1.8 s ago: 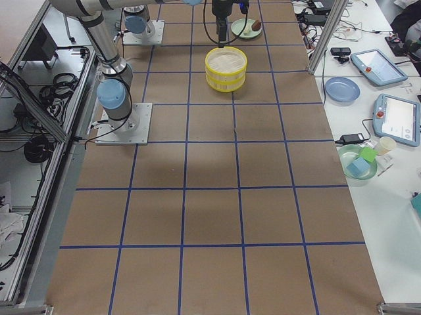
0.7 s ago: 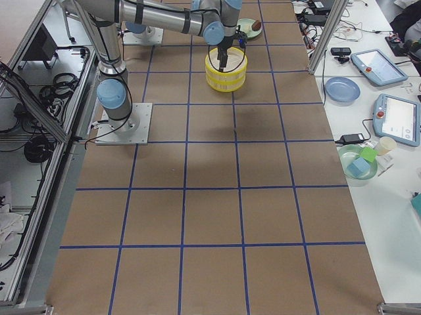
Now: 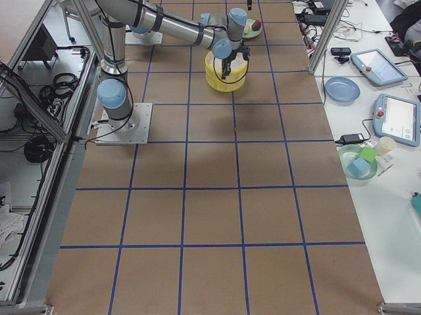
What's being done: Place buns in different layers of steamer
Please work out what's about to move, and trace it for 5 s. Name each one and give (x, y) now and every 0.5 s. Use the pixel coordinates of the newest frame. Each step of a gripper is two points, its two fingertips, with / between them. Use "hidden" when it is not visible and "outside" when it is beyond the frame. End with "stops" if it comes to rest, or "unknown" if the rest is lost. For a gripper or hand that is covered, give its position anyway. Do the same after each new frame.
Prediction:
yellow steamer layer with white liner: (226, 66) (225, 74) (224, 83) (222, 92) (222, 95) (221, 98) (221, 99) (221, 98) (221, 97) (221, 88) (221, 76)
left gripper: (224, 79)/(224, 75) (226, 88)/(226, 85) (228, 98)/(228, 94) (230, 107)/(230, 104) (229, 110)/(229, 107) (228, 113)/(228, 110) (228, 113)/(228, 110) (228, 112)/(228, 110) (228, 112)/(228, 109) (226, 102)/(227, 99) (225, 89)/(225, 86)
right gripper: (249, 10)/(249, 7) (249, 17)/(249, 13) (248, 23)/(248, 19) (247, 29)/(247, 25) (248, 29)/(248, 25) (250, 28)/(250, 24) (245, 36)/(245, 32) (237, 46)/(237, 43) (230, 57)/(230, 54) (236, 49)/(235, 46) (246, 35)/(245, 31)

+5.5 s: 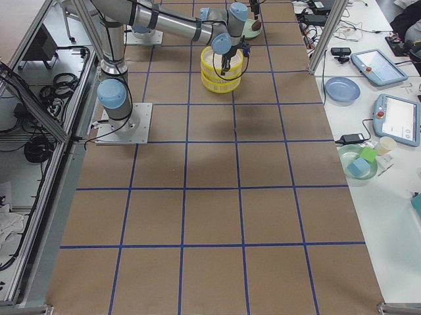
brown bun: (256, 26) (256, 26) (256, 26) (255, 26) (255, 26) (243, 39) (230, 55) (227, 60) (226, 64) (224, 68) (224, 68)
left gripper: (223, 75)/(224, 72) (223, 78)/(223, 75) (222, 81)/(223, 78) (224, 64)/(224, 60) (225, 41)/(225, 37) (226, 41)/(226, 37) (226, 45)/(226, 41) stops
right gripper: (256, 20)/(255, 16) (256, 24)/(256, 20) (256, 28)/(256, 23) (255, 28)/(255, 24) (255, 28)/(255, 24) (244, 41)/(244, 37) (231, 56)/(231, 52) (234, 46)/(234, 42) (237, 34)/(237, 30) (241, 22)/(241, 18) outside

